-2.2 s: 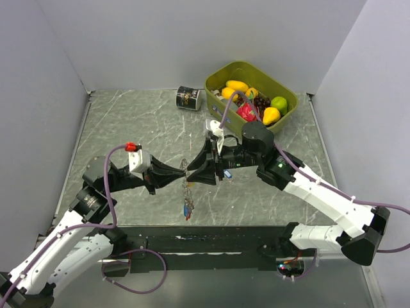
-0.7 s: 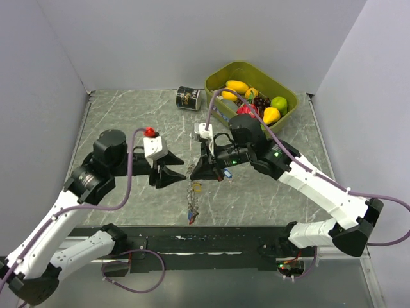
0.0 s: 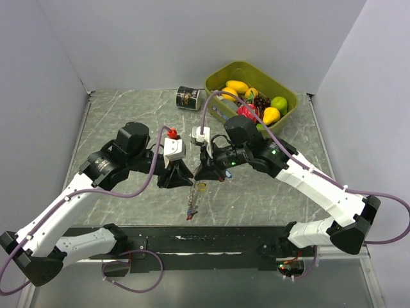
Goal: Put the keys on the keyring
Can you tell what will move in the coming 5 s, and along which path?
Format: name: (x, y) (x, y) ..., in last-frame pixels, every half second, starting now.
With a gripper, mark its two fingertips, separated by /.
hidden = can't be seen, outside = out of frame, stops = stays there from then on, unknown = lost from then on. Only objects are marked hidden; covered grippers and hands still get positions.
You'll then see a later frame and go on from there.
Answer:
robot's right gripper: (194, 178)/(194, 178) (195, 177)/(195, 177) (194, 178)/(194, 178) (195, 178)/(195, 178) (195, 180)/(196, 170) (201, 187)/(203, 167) (200, 190)/(200, 171) (199, 183)/(199, 183) (198, 184)/(198, 184) (199, 188)/(199, 175) (204, 178)/(208, 159)

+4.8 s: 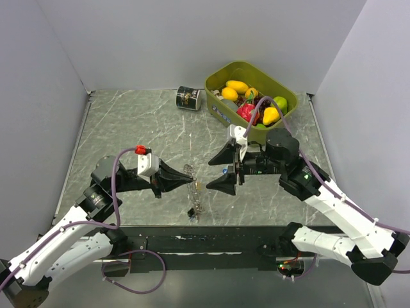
key with yellow tag: (198, 187) (194, 192) (193, 190) (193, 189) (193, 188) (193, 187) (193, 186) (193, 186) (194, 188) (191, 191) (190, 190)
robot's right gripper: (206, 184)/(208, 163) (200, 169)/(205, 158) (203, 164)/(206, 162) (198, 165)/(201, 167) (197, 166)/(199, 168) (193, 167)/(194, 168) (192, 168)/(192, 168) (191, 170)/(192, 170) (191, 169)/(192, 170) (191, 169)/(192, 170) (193, 172)/(194, 173)

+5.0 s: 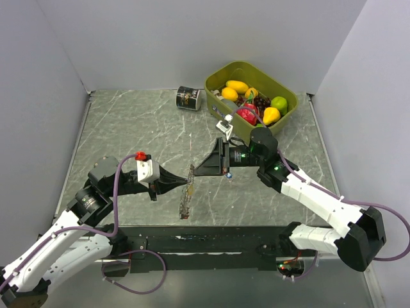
large metal keyring: (188, 189) (188, 189) (188, 188) (188, 190) (193, 180) (194, 183) (195, 188) (196, 185) stops
key with yellow tag: (190, 190) (191, 190) (190, 190) (189, 190) (193, 188) (198, 191) (199, 196) (199, 195) (202, 195) (200, 197) (198, 195)
robot's left gripper: (187, 181)/(187, 181) (187, 181)/(187, 181) (187, 181)/(187, 181) (186, 181)/(186, 181) (174, 167)/(180, 187) (187, 171)/(189, 183) (193, 173)/(193, 184) (192, 168)/(194, 182) (195, 172)/(195, 179) (197, 176)/(197, 176) (193, 177)/(193, 177)
robot's right gripper: (193, 172)/(194, 173) (193, 173)/(194, 174) (190, 176)/(191, 177) (190, 176)/(190, 176) (193, 170)/(193, 170) (195, 174)/(195, 174) (196, 176)/(196, 176) (196, 177)/(196, 177) (196, 178)/(196, 178) (197, 177)/(197, 177) (202, 180)/(204, 161)

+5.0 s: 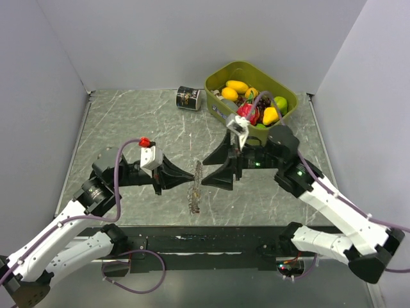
large metal keyring: (196, 185) (193, 191) (189, 186) (189, 189) (188, 190) (185, 189) (185, 191) (184, 192) stops
key with yellow tag: (198, 194) (197, 196) (197, 194) (194, 196) (191, 197) (189, 198) stops
key with blue tag: hidden hidden hidden hidden (228, 175) (228, 177) (227, 179) (225, 180) (223, 173) (222, 164) (220, 169)
robot's left gripper: (193, 177)/(193, 177) (191, 180)/(191, 180) (192, 181)/(192, 181) (189, 182)/(189, 182) (187, 183)/(187, 183) (185, 184)/(185, 184) stops
robot's right gripper: (201, 180)/(202, 162) (207, 171)/(213, 152) (204, 169)/(212, 154) (209, 159)/(227, 156) (221, 171)/(240, 172) (225, 173)/(238, 174) (230, 174)/(232, 174) (229, 173)/(229, 173) (225, 169)/(225, 169) (220, 156)/(220, 156) (218, 163)/(218, 163)

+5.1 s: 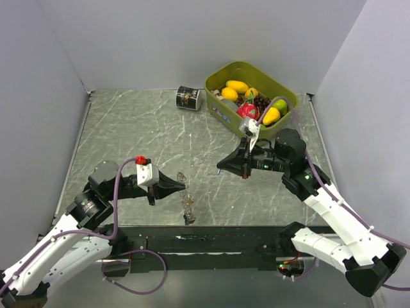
large metal keyring: (185, 194) (187, 191) (191, 188) (191, 189) (189, 186) stops
key with yellow tag: (190, 201) (191, 199) (195, 194) (195, 195) (195, 193) (197, 191) (195, 194) (192, 195) (193, 195) (197, 193) (196, 192)
key with blue tag: (219, 171) (204, 181) (196, 183) stops
robot's left gripper: (185, 186)/(185, 186) (186, 184)/(186, 184) (189, 180)/(189, 180) (190, 179)/(190, 179) (189, 177)/(189, 177) stops
robot's right gripper: (217, 164)/(217, 164) (202, 172)/(202, 172) (192, 175)/(192, 175) (192, 175)/(192, 175) (193, 174)/(193, 174) (192, 175)/(192, 175) (191, 174)/(191, 174) (192, 173)/(192, 173) (193, 173)/(193, 173) (190, 174)/(190, 174) (190, 174)/(190, 174)

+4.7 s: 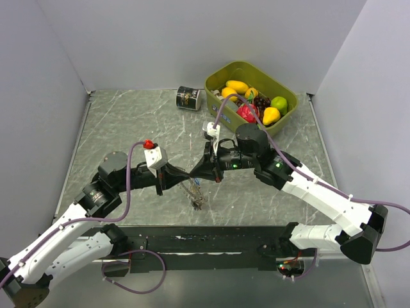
key with blue tag: (196, 182) (194, 182) (193, 182) (193, 182) (193, 183) (193, 186) (192, 188) (194, 190) (196, 189) (198, 188) (202, 187)
robot's left gripper: (189, 176)/(189, 176) (188, 176)/(188, 176) (188, 176)/(188, 176) (187, 177)/(187, 177) (187, 177)/(187, 177) (187, 177)/(187, 177) (189, 180)/(189, 180) (189, 180)/(189, 180) (189, 178)/(189, 178) (186, 173)/(187, 181) (192, 164)/(193, 177)
robot's right gripper: (189, 174)/(189, 174) (189, 174)/(189, 174) (190, 173)/(190, 173) (190, 173)/(190, 173) (190, 173)/(190, 173) (193, 177)/(198, 164) (195, 187)/(197, 165) (192, 184)/(191, 173) (191, 180)/(191, 180) (193, 176)/(193, 176) (197, 176)/(197, 176)

